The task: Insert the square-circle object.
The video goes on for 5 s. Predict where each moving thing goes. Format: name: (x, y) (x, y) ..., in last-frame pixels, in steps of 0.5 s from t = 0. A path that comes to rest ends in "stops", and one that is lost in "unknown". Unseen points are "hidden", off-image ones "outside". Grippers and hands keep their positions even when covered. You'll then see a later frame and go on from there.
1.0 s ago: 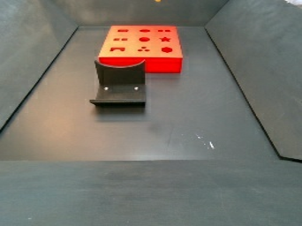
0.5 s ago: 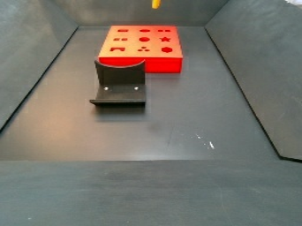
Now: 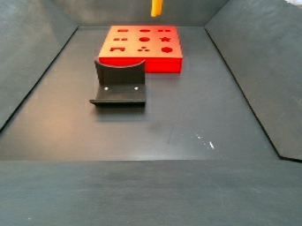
yellow two-pronged square-circle peg: (157, 8) (159, 10) (160, 11) (161, 11) (162, 12) (164, 12) (165, 13) (165, 13) (165, 13) (168, 14) (169, 14)

